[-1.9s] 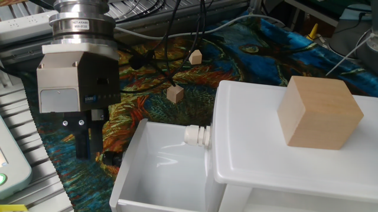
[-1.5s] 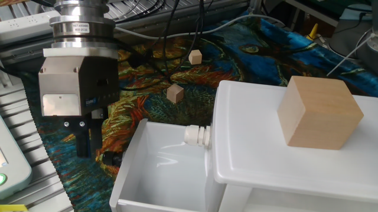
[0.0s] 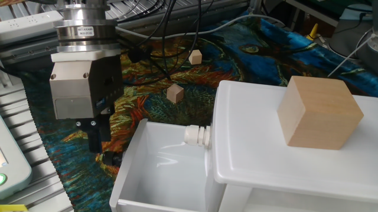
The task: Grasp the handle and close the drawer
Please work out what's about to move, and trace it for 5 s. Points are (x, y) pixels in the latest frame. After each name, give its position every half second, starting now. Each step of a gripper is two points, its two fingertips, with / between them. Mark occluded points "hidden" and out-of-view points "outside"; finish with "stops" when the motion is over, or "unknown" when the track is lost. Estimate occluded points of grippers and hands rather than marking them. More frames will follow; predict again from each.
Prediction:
robot gripper: (95, 152)/(106, 140) (98, 152)/(108, 141) (100, 153)/(110, 142) (103, 149)/(113, 139) (107, 144)/(114, 135) (107, 144)/(113, 138) (105, 148)/(110, 142) (101, 151)/(105, 146) (95, 158)/(102, 151) (92, 164)/(102, 155) (92, 165)/(101, 156)

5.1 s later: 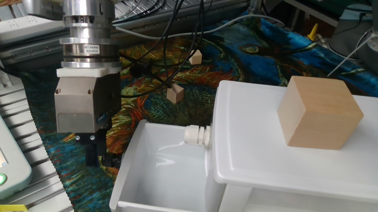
white drawer with black handle: (167, 172) (167, 172) (167, 172) (167, 172) (169, 173) (172, 173) (174, 173) (176, 173) (179, 171) (179, 175) (176, 178)
large wooden cube: (319, 112) (319, 112) (319, 112) (319, 112) (319, 112) (319, 112) (319, 112) (321, 112) (327, 112) (324, 113) (323, 114)
robot gripper: (92, 165)/(100, 157) (95, 167)/(105, 158) (97, 168)/(107, 159) (98, 168)/(108, 160) (102, 168)/(109, 165) (105, 167)/(112, 165) (106, 168)/(113, 165) (108, 168)/(115, 165) (111, 165)/(118, 163) (111, 171)/(118, 169) (108, 176)/(114, 174)

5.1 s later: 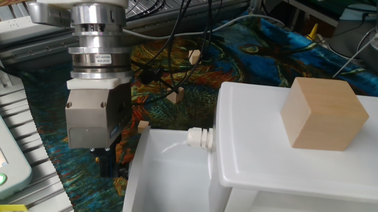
white drawer with black handle: (175, 178) (173, 180) (173, 180) (174, 180) (178, 179) (182, 179) (185, 178) (187, 176) (188, 175) stops
large wooden cube: (323, 114) (322, 114) (322, 114) (323, 114) (325, 114) (328, 114) (329, 113) (332, 115) (333, 116) stops
robot gripper: (107, 177)/(113, 175) (105, 180)/(112, 178) (105, 180)/(112, 178) (106, 179)/(113, 178) (110, 179)/(117, 177) (114, 178)/(121, 176) (117, 177)/(124, 175) (121, 175)/(128, 172) (122, 174)/(129, 172) stops

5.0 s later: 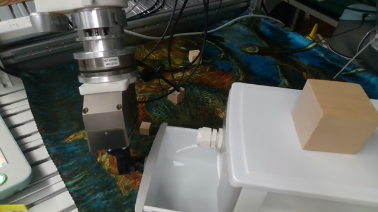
white drawer with black handle: (190, 175) (196, 171) (204, 166) (217, 170) (229, 173) (240, 176) (251, 177) (258, 177) (266, 179) (272, 181) (276, 181)
white plastic cabinet: (301, 153) (302, 153) (304, 150) (309, 150) (311, 151) (314, 153) stops
large wooden cube: (336, 116) (340, 117) (345, 114) (353, 114) (358, 115) (362, 117) stops
robot gripper: (124, 174)/(131, 171) (131, 163)/(137, 161) (140, 156)/(146, 154) (150, 163)/(155, 161) (160, 167)/(165, 164) (170, 175)/(174, 172) (180, 175)/(184, 172) (188, 175)/(191, 172) (195, 177)/(198, 174) (200, 180)/(204, 176) (204, 180)/(208, 177)

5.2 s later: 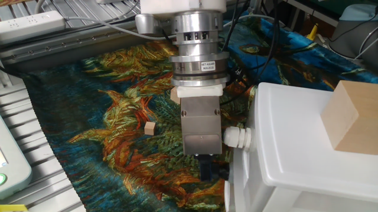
white drawer with black handle: (277, 181) (281, 181) (286, 181) (288, 181) stops
large wooden cube: (364, 118) (366, 118) (369, 117) (370, 117) stops
robot gripper: (206, 181)/(209, 177) (211, 181)/(214, 177) (217, 180)/(220, 176) (219, 180)/(223, 176) (220, 180)/(223, 177) (220, 181)/(224, 177) (221, 181)/(223, 177) (220, 181)/(220, 177) (215, 177)/(214, 172) (198, 158)/(197, 155) (168, 125)/(165, 122)

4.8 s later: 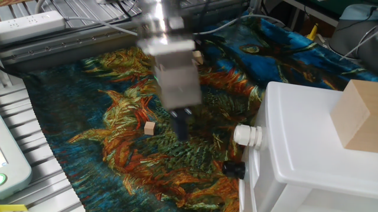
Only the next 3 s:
robot gripper: (183, 141)/(181, 137) (145, 102)/(142, 98) (144, 79)/(141, 76) (152, 71)/(148, 69) (155, 72)/(151, 70) stops

